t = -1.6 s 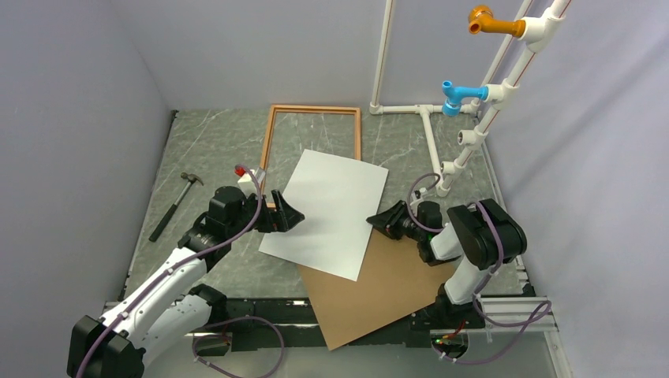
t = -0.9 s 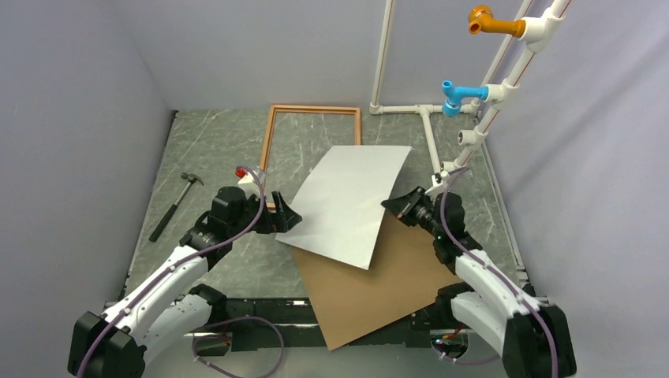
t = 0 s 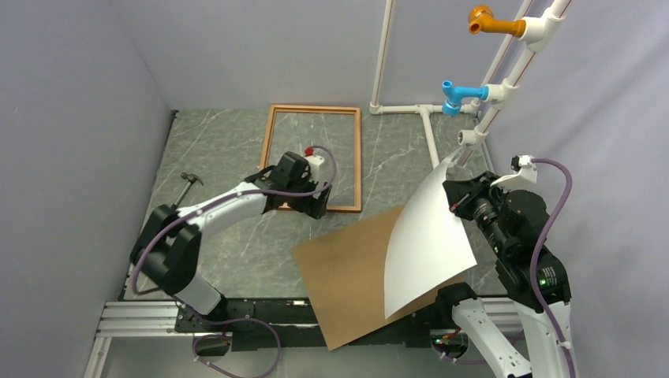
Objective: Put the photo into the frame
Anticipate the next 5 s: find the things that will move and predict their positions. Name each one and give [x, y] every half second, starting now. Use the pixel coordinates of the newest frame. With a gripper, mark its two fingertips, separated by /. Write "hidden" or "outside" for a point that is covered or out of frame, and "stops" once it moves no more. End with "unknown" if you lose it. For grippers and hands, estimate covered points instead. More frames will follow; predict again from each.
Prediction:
wooden picture frame: [311, 157] [308, 158] [301, 162] [279, 181] [289, 198] [301, 207] [303, 207] [307, 207] [313, 207] [321, 207] [329, 207]
robot's left gripper: [302, 201]/[325, 213] [319, 196]/[334, 209] [329, 207]/[332, 210] [326, 216]/[326, 216] [344, 238]/[346, 242] [317, 223]/[340, 236] [251, 239]/[275, 231] [258, 246]/[263, 244] [267, 233]/[270, 233] [269, 231]/[291, 231] [271, 257]/[293, 261]
robot's right gripper: [445, 181]/[446, 181] [445, 188]/[445, 188] [444, 190]/[445, 191] [443, 191]/[443, 191] [442, 192]/[442, 192] [441, 192]/[441, 192] [436, 194]/[437, 194] [434, 194]/[434, 194] stops

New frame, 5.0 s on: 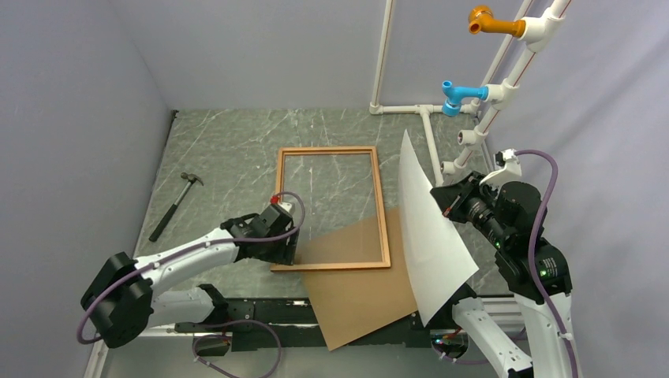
white photo sheet: [431, 238] [428, 236] [425, 234] [422, 228] [413, 208] [382, 188] [366, 215] [354, 232] [348, 239] [346, 240] [341, 238]
robot's left gripper: [271, 256]/[293, 260] [275, 258]/[293, 264] [276, 255]/[289, 260] [282, 239]/[307, 245] [274, 215]/[297, 211] [269, 209]/[291, 203] [265, 212]/[287, 207] stops
robot's right gripper: [432, 189]/[433, 189] [427, 192]/[428, 192] [426, 193]/[426, 193] [422, 184]/[423, 185] [411, 155]/[411, 155] [389, 140]/[389, 140] [394, 187]/[394, 187] [395, 199]/[395, 199] [391, 217]/[401, 224] [381, 223]/[395, 231] [388, 231]/[388, 231]

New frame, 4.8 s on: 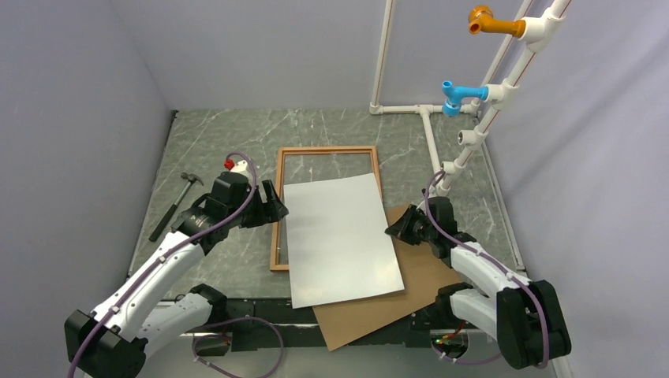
white photo sheet: [341, 240] [342, 233] [343, 225] [340, 225] [336, 228] [331, 231] [329, 231] [330, 221] [332, 202] [327, 203] [326, 203]
robot's right gripper: [387, 230]/[388, 230] [386, 222]/[386, 222] [386, 204]/[386, 205] [387, 193]/[387, 193] [386, 194]/[386, 194] [377, 222]/[382, 227] [367, 223]/[373, 230] [364, 217]/[364, 217] [361, 199]/[361, 199] [358, 199]/[358, 199] [356, 196]/[356, 196]

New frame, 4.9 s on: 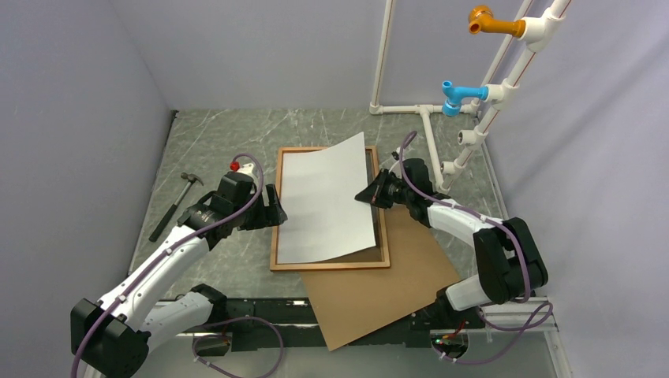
white photo sheet: [326, 203] [326, 204] [328, 206] [328, 206] [328, 206] [328, 206] [324, 199] [318, 178] [324, 159] [324, 159] [316, 160]
wooden picture frame: [329, 207] [329, 207] [329, 207] [329, 207] [329, 207] [329, 207] [324, 199] [318, 179] [324, 159] [324, 159] [316, 160]
robot's left gripper: [261, 220]/[285, 216] [261, 220]/[286, 216] [262, 221]/[286, 216] [262, 220]/[286, 216] [265, 212]/[290, 209] [267, 205]/[291, 205] [264, 207]/[289, 206] [260, 210]/[287, 209] stops
robot's right gripper: [356, 197]/[356, 197] [355, 199]/[358, 200] [353, 197]/[370, 204] [359, 198]/[383, 205] [374, 215]/[399, 220] [377, 232]/[392, 234] [377, 226]/[378, 226] [367, 203]/[369, 204] [371, 186]/[372, 186] [371, 187]/[372, 187] [362, 186]/[364, 186]

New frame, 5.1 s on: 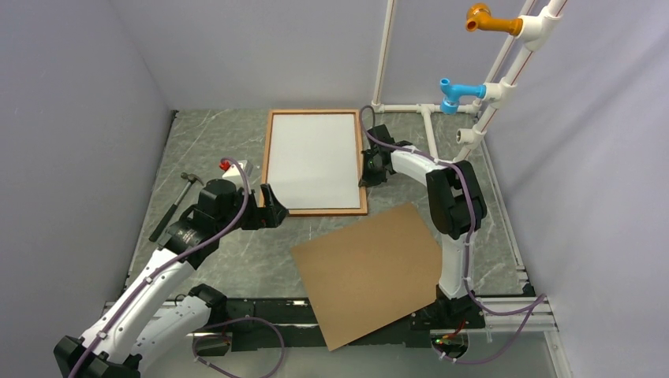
brown backing board: [372, 273] [372, 273] [372, 273] [372, 273] [372, 273] [373, 272] [377, 266] [383, 260] [389, 256] [391, 255] [387, 260]
robot's left gripper: [260, 212]/[287, 211] [264, 213]/[291, 212] [281, 223]/[305, 222] [306, 232]/[331, 236] [317, 234]/[342, 239] [320, 234]/[344, 239] [323, 233]/[346, 238] [334, 228]/[352, 232] [342, 218]/[358, 223] [338, 213]/[354, 218] [313, 223]/[331, 226]
robot's right gripper: [362, 185]/[363, 185] [352, 178]/[374, 183] [366, 204]/[391, 209] [361, 254]/[387, 257] [362, 311]/[389, 313] [365, 323]/[394, 325] [367, 315]/[398, 318] [380, 300]/[410, 307] [383, 299]/[413, 307] [376, 289]/[407, 294] [353, 243]/[382, 246]

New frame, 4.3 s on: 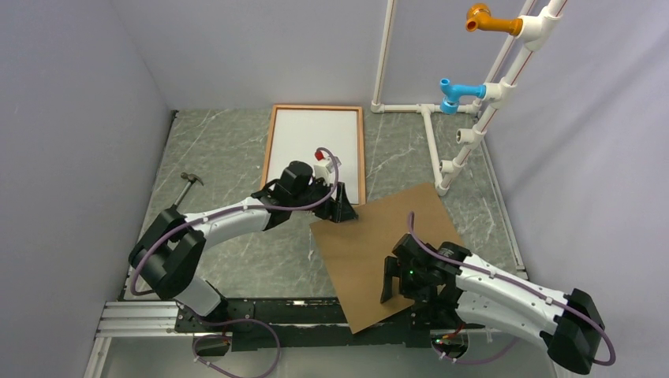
robot's left gripper: [343, 212]/[359, 218] [321, 224]/[337, 227] [314, 233]/[332, 235] [326, 233]/[347, 237] [330, 229]/[353, 232] [335, 231]/[356, 235] [344, 223]/[361, 227] [338, 214]/[355, 218] [315, 225]/[334, 227] [315, 231]/[335, 232] [328, 231]/[349, 232]
robot's right gripper: [382, 299]/[413, 305] [353, 251]/[381, 255] [362, 242]/[390, 248] [374, 279]/[402, 287] [378, 309]/[406, 315] [376, 308]/[406, 315] [374, 304]/[403, 316] [372, 297]/[403, 304] [349, 249]/[378, 254] [374, 245]/[403, 254] [396, 265]/[424, 280]

